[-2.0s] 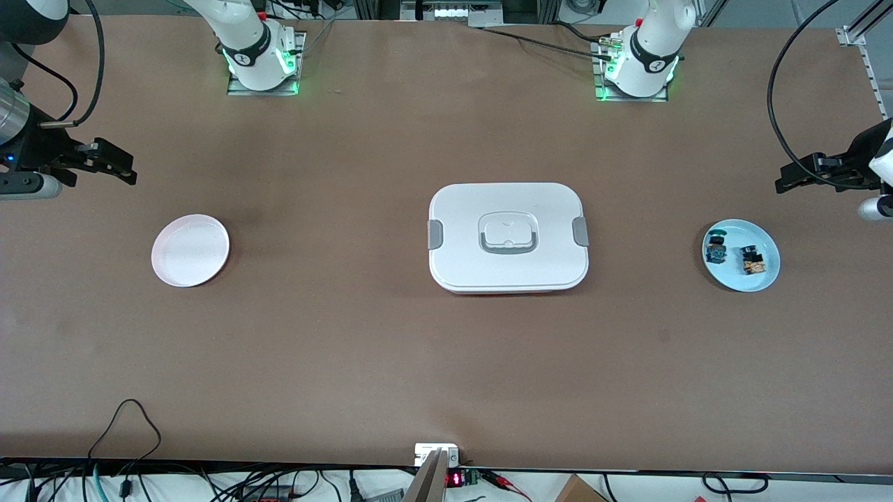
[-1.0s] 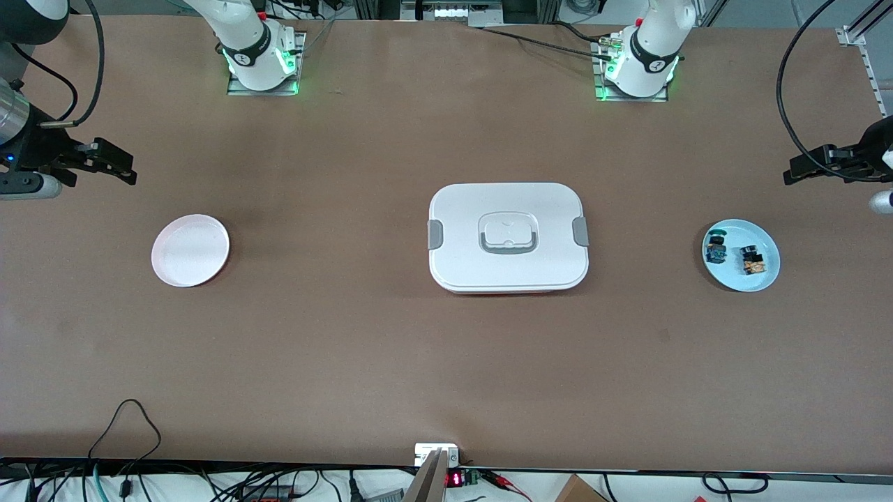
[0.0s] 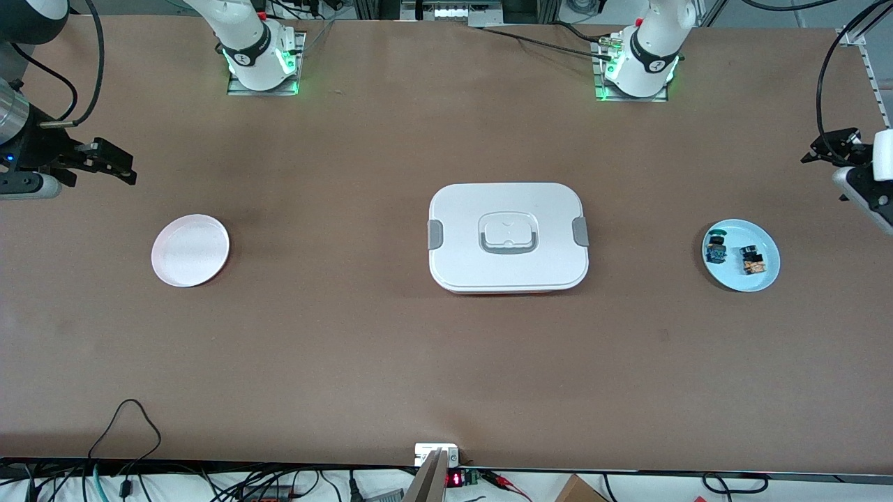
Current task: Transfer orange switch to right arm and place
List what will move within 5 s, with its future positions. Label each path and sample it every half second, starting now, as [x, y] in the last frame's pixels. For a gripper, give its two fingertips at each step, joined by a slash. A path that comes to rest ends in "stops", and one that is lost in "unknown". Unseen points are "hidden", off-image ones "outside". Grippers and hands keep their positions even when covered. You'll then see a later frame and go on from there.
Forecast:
orange and black switch: [752, 259] [752, 259] [752, 259] [752, 259] [752, 259] [752, 259] [752, 259] [752, 259] [753, 257] [767, 251] [754, 237]
robot's left gripper: [807, 160]/[843, 195] [798, 187]/[818, 226] [776, 217]/[789, 255] [757, 239]/[768, 275] [756, 241]/[765, 276] [751, 243]/[759, 277] [749, 244]/[756, 276] [748, 248]/[753, 274] [749, 246]/[753, 273] [762, 240]/[765, 268] [763, 225]/[764, 257]

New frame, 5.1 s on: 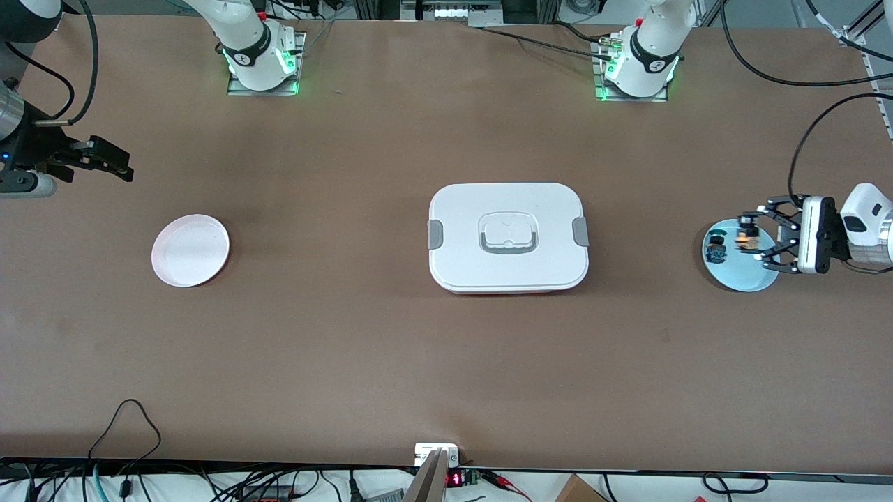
orange and black switch: [748, 233] [652, 221] [501, 217] [390, 181] [357, 168] [349, 163] [350, 163] [353, 168] stops
robot's left gripper: [748, 217]/[746, 250] [655, 202]/[646, 239] [504, 195]/[494, 239] [368, 153]/[367, 200] [345, 143]/[346, 189] [344, 142]/[345, 187] [344, 142]/[345, 187] [347, 145]/[349, 191] stops
robot's right gripper: [69, 174]/[124, 174] [98, 164]/[147, 161] [195, 166]/[223, 151] [266, 167]/[277, 152] [309, 173]/[304, 168] [335, 168]/[331, 165] [351, 158]/[349, 152] [348, 163]/[346, 157] [349, 163]/[344, 157] [350, 167]/[345, 163] [355, 172]/[350, 169]

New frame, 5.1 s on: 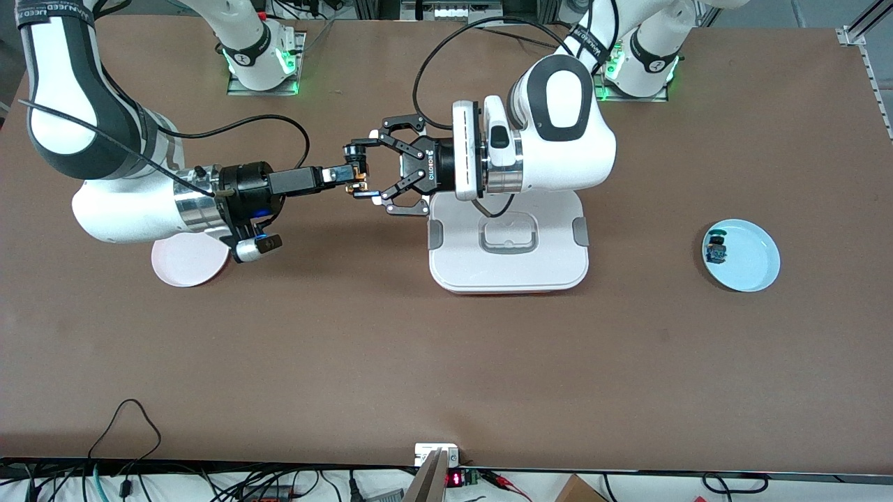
orange and black switch: [356, 169] [356, 168] [355, 167] [347, 166] [318, 168] [288, 170] [256, 180] [222, 197] [188, 213] [183, 230] [188, 242]
robot's left gripper: [350, 147]/[352, 193] [350, 147]/[352, 193] [349, 144]/[351, 191] [372, 151]/[375, 213] [570, 236]/[575, 296] [690, 243]/[695, 295] [810, 264]/[832, 316] [840, 268]/[867, 322] [837, 221]/[892, 263] [777, 169]/[835, 179] [798, 167]/[856, 168]
robot's right gripper: [356, 171]/[351, 169] [357, 168]/[353, 165] [358, 161]/[356, 160] [357, 162]/[354, 161] [328, 159]/[323, 157] [284, 162]/[278, 160] [264, 173]/[267, 171] [215, 198]/[228, 192] [176, 219]/[189, 207] [165, 243]/[175, 228] [176, 250]/[183, 234]

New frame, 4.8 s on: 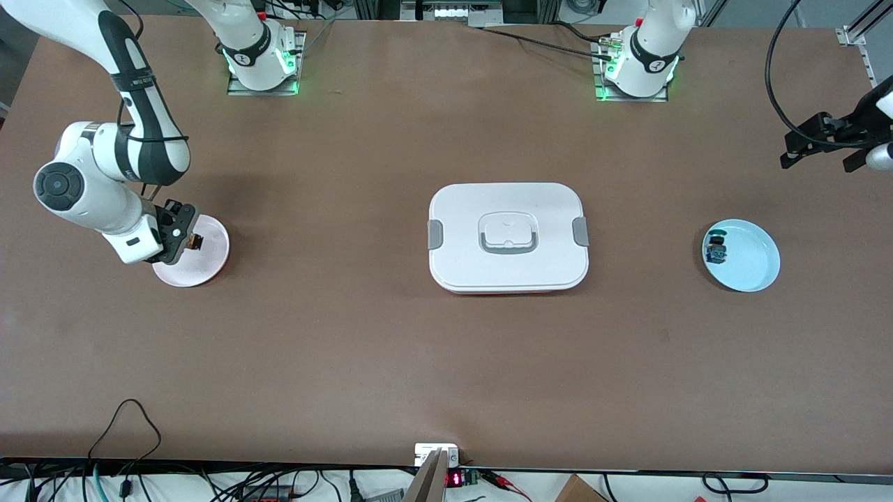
robot's left gripper: [784, 164]/[843, 167] [807, 174]/[865, 173] [813, 176]/[872, 175] [818, 176]/[877, 174] [832, 175]/[892, 172] [839, 174]/outside [845, 173]/outside stops
robot's right gripper: [175, 248]/[183, 232] [177, 254]/[183, 238] [180, 256]/[185, 240] [175, 263]/[184, 234] [153, 267]/[172, 232] [127, 262]/[161, 231] [121, 229]/[160, 208] [133, 183]/[176, 178] [99, 193]/[148, 193] [103, 190]/[150, 194] [102, 185]/[153, 188]

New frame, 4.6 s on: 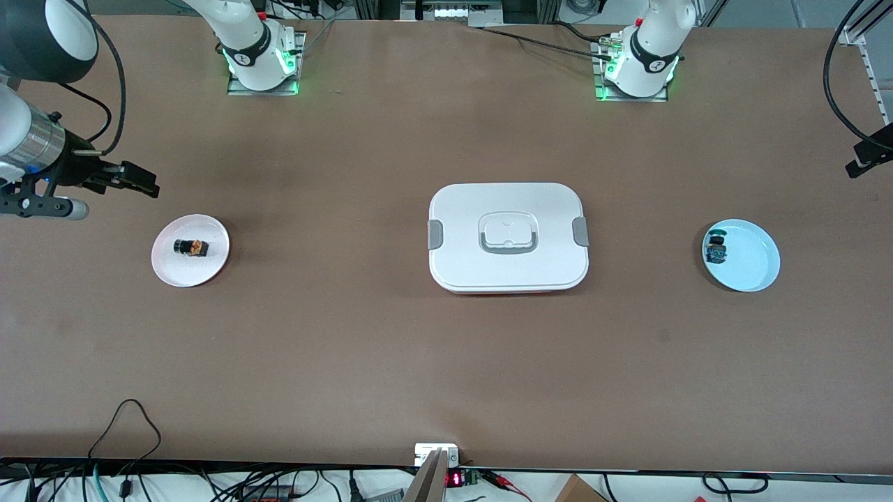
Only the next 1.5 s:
robot's right gripper: [101, 187]/[150, 190] [101, 185]/[152, 187] [69, 176]/[124, 177] [57, 168]/[113, 170]

